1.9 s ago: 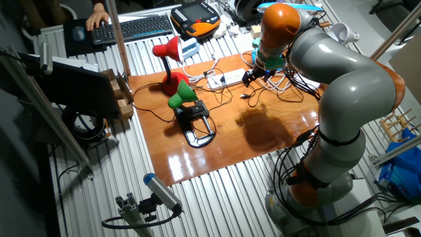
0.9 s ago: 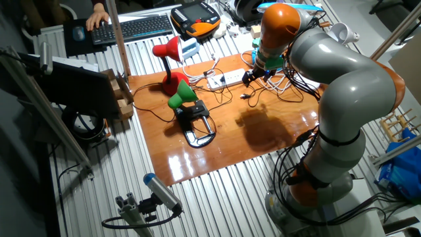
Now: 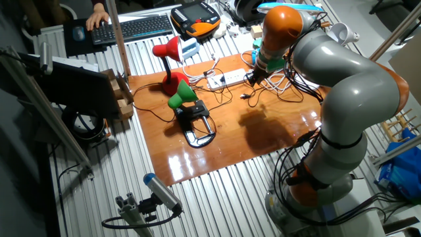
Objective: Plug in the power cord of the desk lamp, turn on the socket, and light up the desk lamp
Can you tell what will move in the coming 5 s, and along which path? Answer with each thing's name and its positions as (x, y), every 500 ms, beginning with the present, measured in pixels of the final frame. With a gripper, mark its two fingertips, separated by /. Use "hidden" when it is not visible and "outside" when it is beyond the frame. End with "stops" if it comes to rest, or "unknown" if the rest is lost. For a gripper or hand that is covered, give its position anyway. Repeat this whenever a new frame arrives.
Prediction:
gripper: (251, 86)/(257, 84) (252, 85)/(253, 85) (250, 84)/(250, 84) (242, 82)/(242, 82) (236, 82)/(236, 82) (234, 82)/(234, 82) (233, 82)/(233, 82) (233, 81)/(233, 81) (233, 81)/(233, 81) (231, 80)/(231, 80) (228, 75)/(228, 75)

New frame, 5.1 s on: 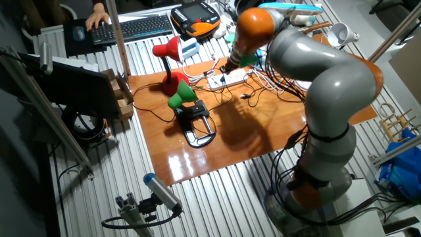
gripper: (227, 73)/(227, 73) (222, 68)/(222, 68) (219, 63)/(219, 63) (218, 61)/(218, 61) (218, 61)/(218, 61) (217, 60)/(217, 60) (215, 60)/(215, 60) (212, 60)/(212, 60) (210, 62)/(210, 62) stops

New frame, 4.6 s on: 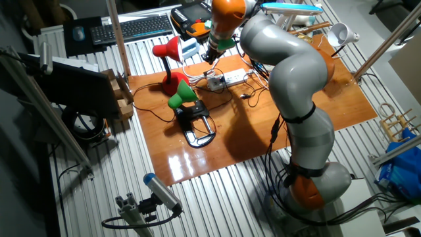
gripper: (210, 63)/(210, 63) (209, 65)/(209, 65) (209, 64)/(209, 64) (209, 64)/(209, 64) (207, 66)/(207, 66) (205, 67)/(207, 66) (202, 69)/(210, 66) stops

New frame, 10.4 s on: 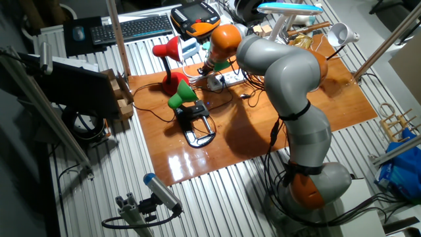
black power plug: (205, 72) (204, 72) (205, 69) (208, 64) (214, 62) (218, 61) (223, 61) (226, 62) (230, 64) (232, 66) (232, 67)
gripper: (203, 74)/(205, 73) (203, 73)/(205, 72) (204, 71)/(206, 70) (207, 66)/(209, 65) (212, 63)/(214, 62) (217, 63)/(219, 63) (221, 62)/(223, 62) (225, 63)/(227, 63) (229, 63)/(231, 64) (230, 65)/(232, 66) (231, 67)/(232, 68)

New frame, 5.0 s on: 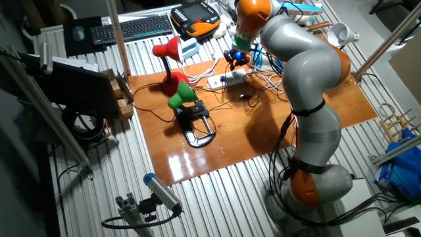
gripper: (231, 67)/(232, 68) (230, 69)/(232, 70) (231, 70)/(232, 71) (232, 71)/(233, 73) (232, 72)/(233, 73) (232, 73)/(232, 75) stops

